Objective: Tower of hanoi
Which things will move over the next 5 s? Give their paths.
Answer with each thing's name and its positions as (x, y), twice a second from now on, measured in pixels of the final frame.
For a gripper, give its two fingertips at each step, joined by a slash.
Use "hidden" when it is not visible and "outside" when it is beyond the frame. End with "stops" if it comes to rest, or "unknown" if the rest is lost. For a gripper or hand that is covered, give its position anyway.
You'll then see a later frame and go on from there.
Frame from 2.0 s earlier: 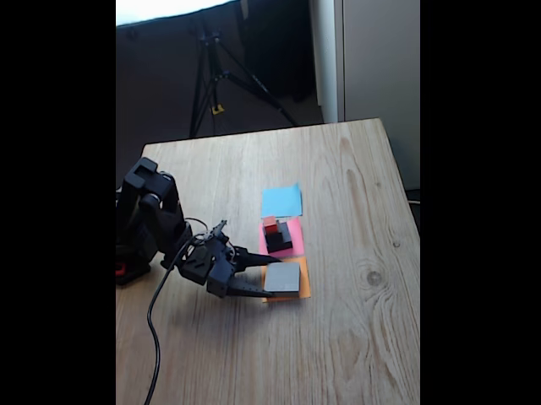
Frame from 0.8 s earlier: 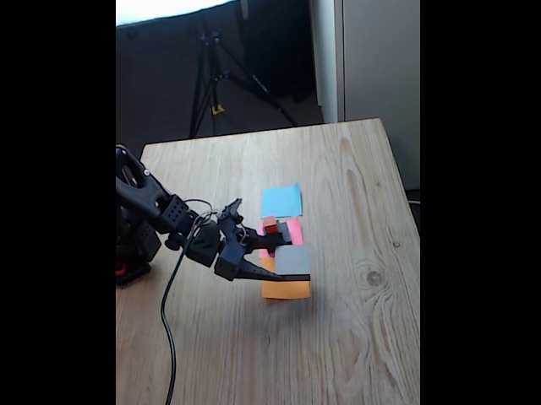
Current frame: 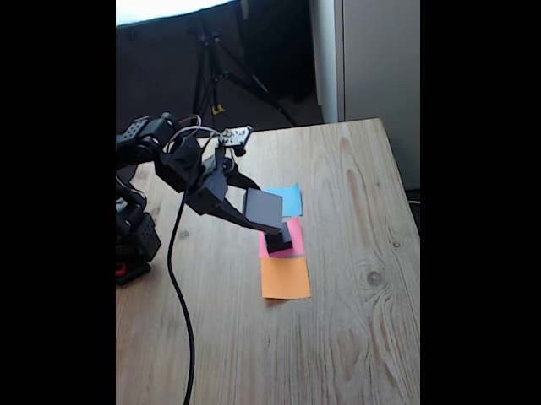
large gray square block: (263, 211) (231, 155) (211, 128) (229, 151) (263, 178) (274, 187) (279, 191) (281, 196) (279, 200) stops
black robot gripper: (265, 229)/(263, 192) (224, 169)/(221, 139) (209, 140)/(203, 120) (230, 163)/(220, 143) (266, 190)/(255, 171) (278, 198)/(265, 179) (283, 203)/(269, 184) (284, 209)/(270, 189) (282, 212)/(267, 192) (283, 204)/(262, 181) (284, 193)/(262, 172)

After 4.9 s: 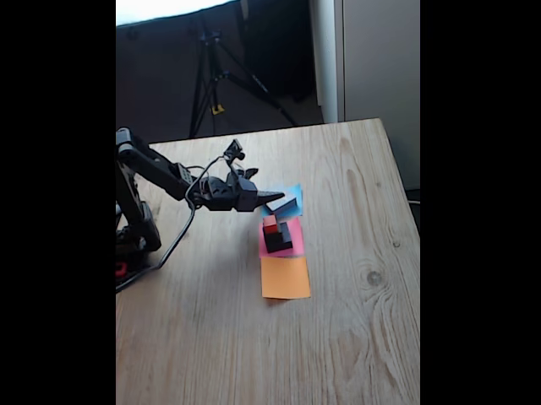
black robot gripper: (285, 195)/(259, 170) (280, 183)/(276, 176) (254, 171)/(252, 169) (236, 172)/(236, 164) (242, 200)/(242, 180) (256, 225)/(254, 196) (266, 233)/(263, 204) (271, 235)/(268, 206) (274, 235)/(270, 208) (276, 233)/(273, 209) (277, 233)/(274, 212)

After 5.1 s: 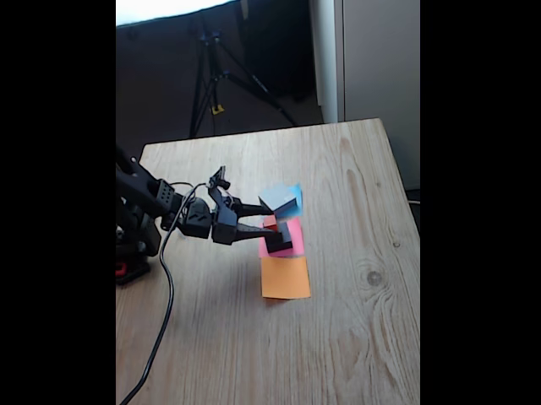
small red cube: (270, 225) (270, 225) (270, 224) (271, 221) (277, 206) (270, 175) (237, 140) (232, 147) (254, 181) (267, 187) (275, 191)
black robot gripper: (277, 233)/(275, 213) (277, 232)/(275, 213) (277, 231)/(274, 215) (278, 228)/(275, 214) (283, 212)/(279, 199) (275, 181)/(272, 170) (242, 146)/(239, 137) (238, 153)/(234, 144) (260, 186)/(255, 178) (274, 192)/(268, 183) (281, 195)/(276, 185)

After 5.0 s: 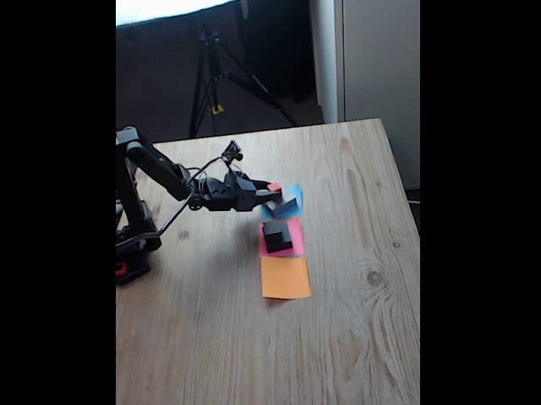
black robot gripper: (281, 195)/(276, 185) (282, 196)/(276, 186) (282, 196)/(273, 182) (274, 189)/(267, 179) (264, 180)/(260, 175) (221, 164)/(220, 159) (212, 170)/(211, 165) (251, 211)/(248, 186) (267, 229)/(263, 202) (269, 237)/(265, 210) (271, 239)/(267, 213)

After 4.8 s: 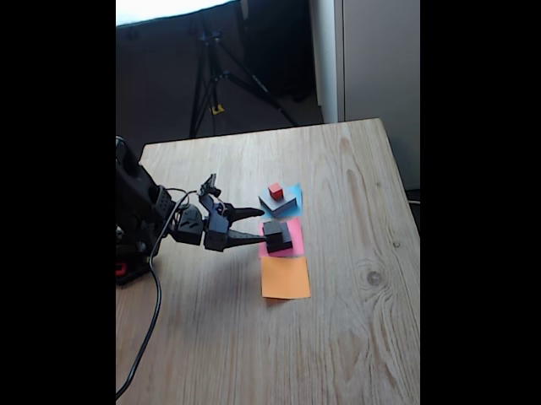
small black cube: (273, 233) (273, 233) (273, 233) (273, 232) (272, 231) (272, 226) (285, 205) (277, 215) (262, 234) (247, 253) (256, 259)
black robot gripper: (269, 239)/(265, 213) (274, 240)/(270, 213) (280, 241)/(277, 217) (280, 240)/(277, 218) (280, 238)/(277, 220) (280, 233)/(276, 215) (293, 212)/(289, 195) (283, 224)/(281, 206) (266, 244)/(268, 225) (249, 263)/(255, 244) (259, 271)/(264, 251)

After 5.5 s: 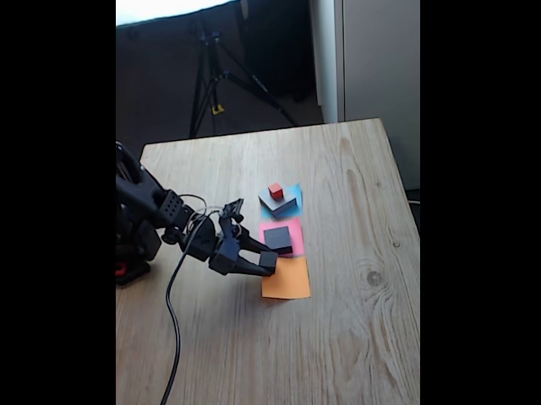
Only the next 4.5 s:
small black cube: (268, 262) (277, 269) stops
black robot gripper: (271, 273)/(275, 252) (280, 279)/(283, 257) (283, 282)/(286, 261) (282, 278)/(286, 258) (282, 269)/(286, 247) (282, 238)/(283, 228) (238, 184)/(236, 178) (222, 173)/(217, 162) (247, 189)/(240, 173) (262, 197)/(254, 180)

